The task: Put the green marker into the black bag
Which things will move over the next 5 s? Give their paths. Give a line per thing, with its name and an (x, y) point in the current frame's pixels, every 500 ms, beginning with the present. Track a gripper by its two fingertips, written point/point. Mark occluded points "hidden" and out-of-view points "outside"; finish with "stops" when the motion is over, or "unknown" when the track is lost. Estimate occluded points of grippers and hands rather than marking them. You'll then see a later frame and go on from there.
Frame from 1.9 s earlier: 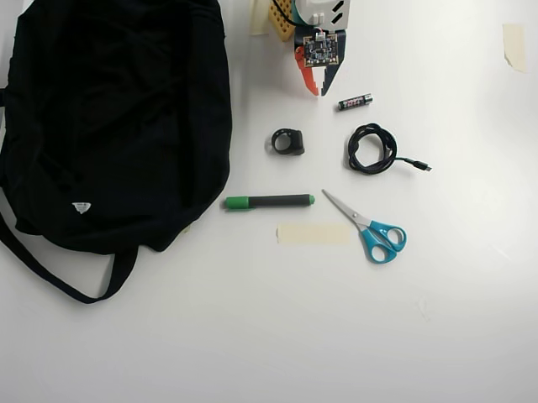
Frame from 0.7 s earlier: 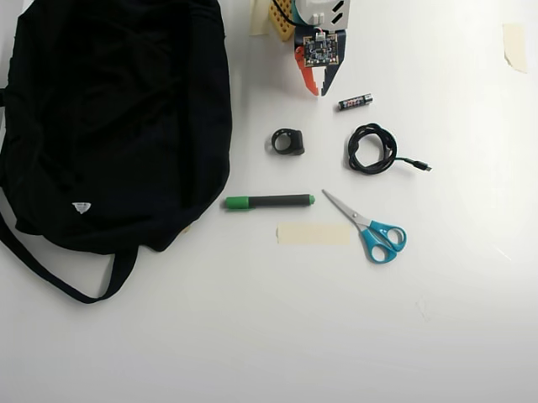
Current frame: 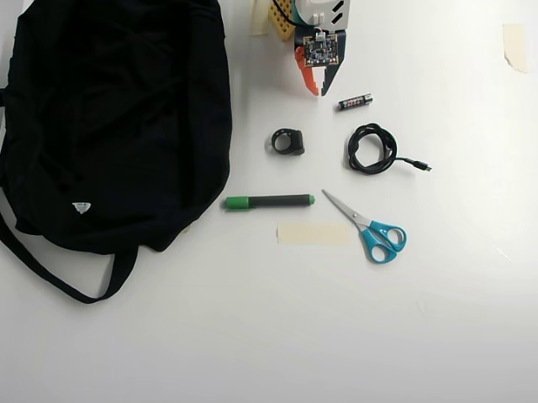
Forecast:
gripper: (322, 96)/(322, 96) (322, 96)/(322, 96) (328, 110)/(328, 110) (346, 122)/(346, 122) (346, 135)/(346, 135) (332, 178)/(332, 178) (337, 211)/(337, 211) (338, 224)/(338, 224) (320, 227)/(320, 227) (309, 196)/(309, 196) (310, 165)/(310, 165)

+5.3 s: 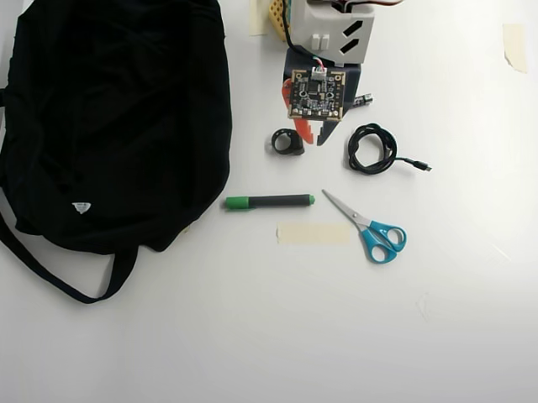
gripper: (314, 158)/(314, 158) (323, 158)/(323, 158) (319, 159)/(319, 159) (313, 175)/(302, 180) (311, 191)/(291, 199) (304, 195)/(273, 203) (302, 213)/(271, 218) (301, 217)/(271, 219) (285, 225)/(260, 224) (282, 225)/(255, 224) (281, 222)/(256, 219)

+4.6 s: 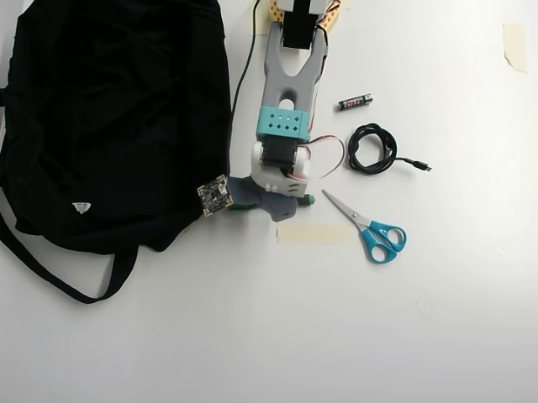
gripper: (281, 225)/(255, 224) (282, 221)/(256, 218) (282, 216)/(256, 214) (277, 226)/(250, 223) (278, 219)/(252, 216) (280, 219)/(262, 217) (283, 219)/(266, 218) (290, 210)/(273, 209) (290, 208)/(278, 207) (290, 207)/(284, 207) (290, 207)/(285, 206)

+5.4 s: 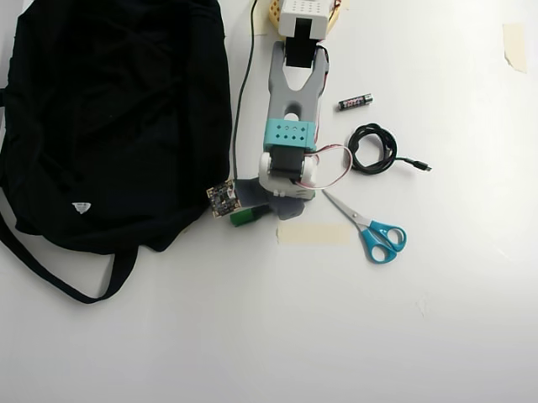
green marker: (272, 205) (280, 199) (280, 206) (282, 211) (287, 205) (293, 177) (293, 139) (241, 106) (176, 75) (111, 43) (125, 74)
gripper: (290, 207)/(285, 207) (295, 205)/(289, 205) (294, 213)/(289, 214) (294, 218)/(289, 220) (298, 216)/(293, 219) (300, 181)/(295, 184) (302, 146)/(297, 149) (276, 118)/(270, 119) (192, 87)/(186, 85) (109, 58)/(105, 54) (133, 87)/(111, 71)

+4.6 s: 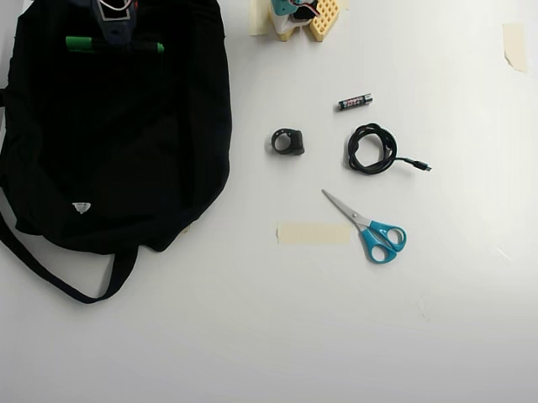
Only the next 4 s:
green marker: (115, 45) (128, 81) stops
gripper: (113, 60)/(108, 56) (128, 87)/(125, 85) (311, 129)/(311, 129) (325, 95)/(325, 95) (317, 101)/(317, 101) (316, 96)/(316, 96) stops

